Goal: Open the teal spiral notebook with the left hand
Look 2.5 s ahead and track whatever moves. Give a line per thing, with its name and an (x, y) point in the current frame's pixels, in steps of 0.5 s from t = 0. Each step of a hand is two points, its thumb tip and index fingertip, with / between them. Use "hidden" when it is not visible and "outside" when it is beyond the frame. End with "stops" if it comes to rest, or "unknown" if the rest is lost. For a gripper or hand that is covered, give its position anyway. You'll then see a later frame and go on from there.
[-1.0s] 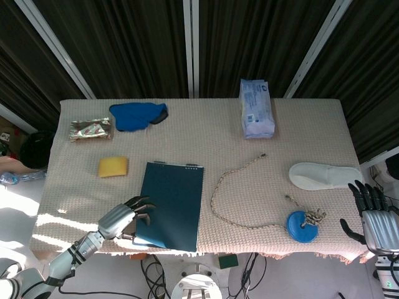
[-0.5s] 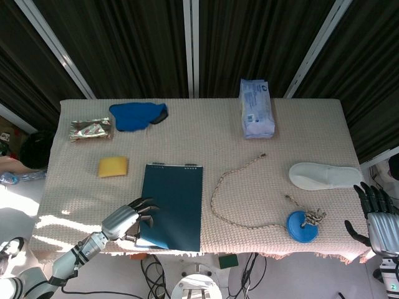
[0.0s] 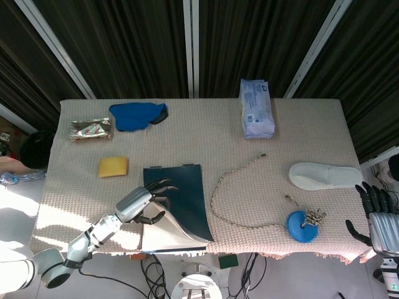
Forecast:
teal spiral notebook: (175, 209) (180, 201) (179, 182) (174, 176) stops
left robot hand: (164, 212)/(168, 206) (188, 162)/(189, 148) (175, 124)/(171, 111) (155, 108)/(143, 100) (145, 92)/(141, 75) (135, 159)/(129, 125)
right robot hand: (347, 220)/(356, 185) (357, 219)/(369, 184) (359, 215)/(372, 181) (356, 214)/(368, 179) (356, 214)/(368, 179) (350, 212)/(362, 178)

